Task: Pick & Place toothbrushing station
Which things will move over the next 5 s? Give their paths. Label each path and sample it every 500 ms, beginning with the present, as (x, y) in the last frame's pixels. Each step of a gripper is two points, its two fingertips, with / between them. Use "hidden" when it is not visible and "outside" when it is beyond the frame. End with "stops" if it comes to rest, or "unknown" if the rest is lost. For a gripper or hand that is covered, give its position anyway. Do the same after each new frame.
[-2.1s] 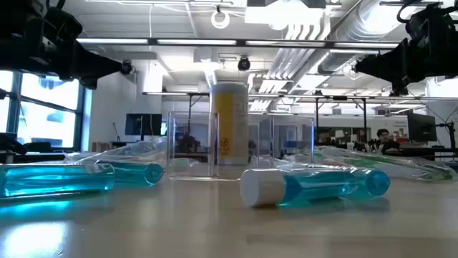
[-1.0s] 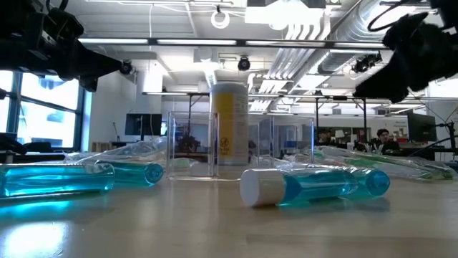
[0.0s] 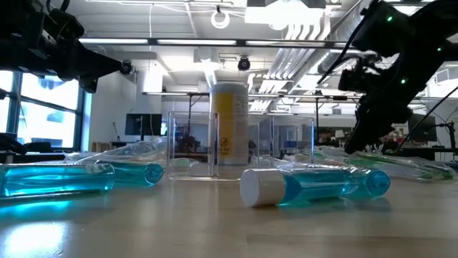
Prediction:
wrapped green toothbrush: (384, 163) (384, 163) (382, 157) (374, 137) (350, 68) (349, 24) (321, 30) (287, 58) (270, 92) (268, 101) (267, 109)
robot's left gripper: (119, 72)/(119, 72) (119, 76)/(119, 76) (119, 76)/(119, 76) (119, 76)/(119, 76) (119, 78)/(119, 78) (119, 88)/(119, 88) (121, 81)/(121, 81) (121, 82)/(121, 82) (120, 83)/(120, 83) (120, 83)/(120, 83) (117, 80)/(117, 80)
robot's right gripper: (341, 154)/(342, 151) (332, 157)/(333, 152) (336, 157)/(336, 156) (333, 137)/(333, 137) (306, 33)/(306, 33) outside outside outside (251, 45)/(251, 45) (250, 61)/(250, 64) (251, 69)/(249, 76)

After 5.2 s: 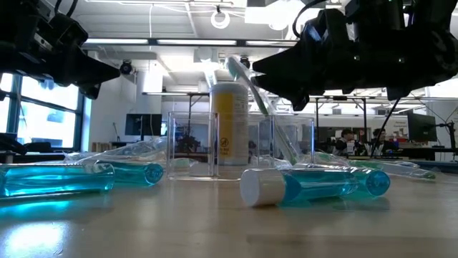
small blue mouthwash bottle: (122, 173) (122, 173) (122, 173) (122, 173) (122, 173) (122, 173) (120, 172) (115, 127) (122, 26) (183, 11) (245, 21)
robot's left gripper: (117, 80)/(117, 80) (113, 44)/(112, 44) (136, 28)/(133, 25) (145, 67)/(116, 50) (117, 131)/(85, 131) (113, 163)/(82, 170) (102, 174)/(86, 178) (110, 141)/(99, 145) (115, 17)/(103, 21) (209, 5)/(202, 14) (238, 12)/(232, 21)
robot's right gripper: (251, 67)/(249, 80) (266, 37)/(266, 50) (285, 25)/(282, 39) (292, 30)/(287, 43) (302, 23)/(293, 39) (303, 23)/(294, 39) (303, 23)/(294, 40) (303, 22)/(294, 40) outside/(299, 16) outside/(286, 21) (285, 1)/(284, 22)

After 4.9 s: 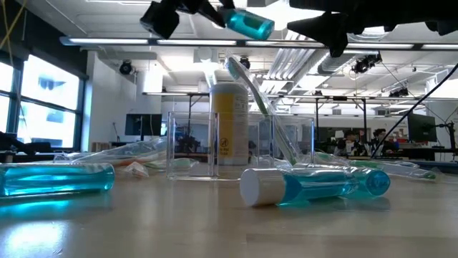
small blue mouthwash bottle: (242, 21) (255, 21) (260, 18) (268, 16) (288, 15) (311, 1) stops
robot's left gripper: (233, 12)/(227, 21) (244, 13)/(239, 22) (246, 12)/(241, 21) (256, 6)/(245, 27) outside outside outside outside outside outside outside
robot's right gripper: (288, 4)/(286, 24) (263, 19)/(265, 37) (258, 19)/(258, 32) (258, 27)/(258, 32) (285, 26)/(286, 29) outside outside outside outside outside outside

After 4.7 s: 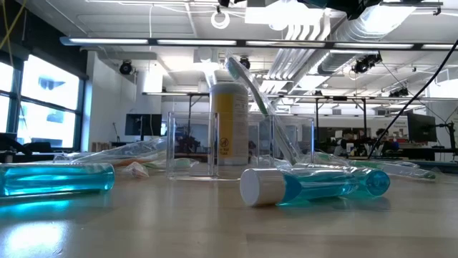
small blue mouthwash bottle: (312, 1) (312, 1) (310, 1) (242, 18) (221, 43) (231, 74) (240, 105) (237, 133) (243, 140) stops
robot's left gripper: outside outside outside outside (218, 48)/(213, 44) (235, 83)/(232, 81) (239, 97)/(236, 96) (240, 121)/(237, 122) (244, 128)/(241, 130) (247, 123)/(240, 128) (247, 110)/(238, 122)
robot's right gripper: outside outside outside/(302, 4) outside outside/(328, 3) outside/(329, 7) (322, 1)/(328, 9) (316, 16)/(321, 23) (317, 23)/(322, 29) stops

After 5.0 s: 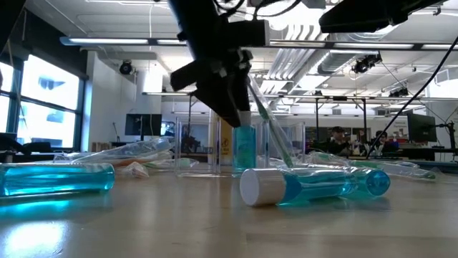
wrapped blue toothbrush: (123, 152) (123, 152) (123, 152) (123, 152) (123, 152) (123, 152) (123, 152) (123, 152) (120, 150) (121, 132) (161, 71)
robot's left gripper: (247, 110)/(238, 122) (227, 58)/(218, 68) (158, 88)/(144, 93) (152, 112)/(146, 114) (157, 128)/(160, 128) (152, 128)/(161, 130) (151, 137)/(163, 139) (144, 146)/(157, 149) (148, 149)/(150, 150) (156, 126)/(156, 126) (178, 38)/(178, 38)
robot's right gripper: (318, 24)/(322, 30) (318, 24)/(322, 30) (320, 23)/(320, 32) (323, 32)/(322, 40) (319, 35)/(320, 42) (319, 37)/(319, 44) (323, 43)/(320, 50) (323, 43)/(320, 50) (323, 43)/(320, 50) (323, 43)/(320, 50) (323, 47)/(322, 52)

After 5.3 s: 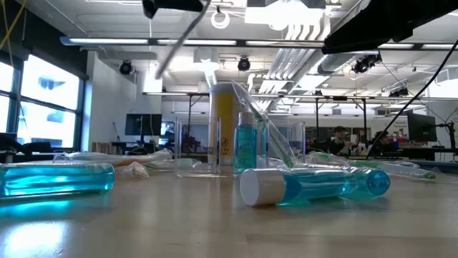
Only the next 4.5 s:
wrapped blue toothbrush: (185, 34) (196, 52) (200, 85) (204, 99) (209, 113) (211, 122) stops
robot's left gripper: (204, 7)/(204, 7) (201, 22)/(201, 22) (209, 53)/(209, 53) (213, 73)/(213, 73) (210, 88)/(210, 86) (206, 90)/(208, 82) (181, 51)/(175, 38) (155, 32)/(140, 8) (142, 23)/outside (140, 29)/(122, 4)
robot's right gripper: (322, 46)/(322, 52) (321, 47)/(321, 53) (313, 54)/(315, 59) (313, 54)/(314, 60) (349, 39)/(323, 61) (335, 22)/(317, 64) (303, 91)/(301, 117) (278, 128)/(288, 140) (284, 140)/(297, 149) (278, 176)/(292, 181)

